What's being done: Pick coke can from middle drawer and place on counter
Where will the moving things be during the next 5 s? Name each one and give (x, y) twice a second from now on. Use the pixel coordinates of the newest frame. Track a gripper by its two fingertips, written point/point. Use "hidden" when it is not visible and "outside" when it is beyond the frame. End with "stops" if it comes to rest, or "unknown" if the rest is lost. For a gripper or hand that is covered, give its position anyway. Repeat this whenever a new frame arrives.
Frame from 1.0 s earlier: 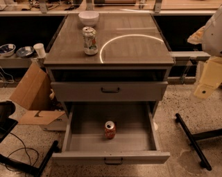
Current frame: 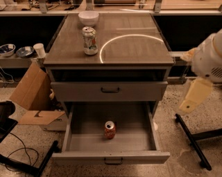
red coke can: (110, 130) (110, 130) (110, 130) (110, 130) (110, 130) (110, 130) (110, 130) (110, 130) (110, 130) (109, 130) (116, 125)
robot gripper with yellow fingers: (179, 112)/(181, 57) (163, 128)/(170, 81) (144, 128)/(156, 89) (130, 123)/(145, 90) (128, 125)/(143, 92) (120, 127)/(132, 96) (112, 132)/(123, 102) (109, 138)/(118, 111) (106, 140)/(111, 118) (103, 132)/(105, 120) (109, 125)/(111, 114)

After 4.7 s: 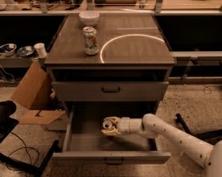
red coke can: (108, 129) (119, 122) (137, 106) (150, 82) (149, 54) (143, 33) (133, 36) (128, 40) (127, 39) (129, 39) (130, 39)
robot gripper with yellow fingers: (102, 131)/(104, 119) (112, 123)/(115, 111) (128, 104)/(131, 93) (141, 78)/(145, 67) (141, 47)/(146, 39) (135, 25)/(140, 18) (124, 27)/(129, 22) (118, 32)/(123, 27) (118, 31)/(122, 26) (119, 31)/(124, 25) (117, 31)/(126, 24)

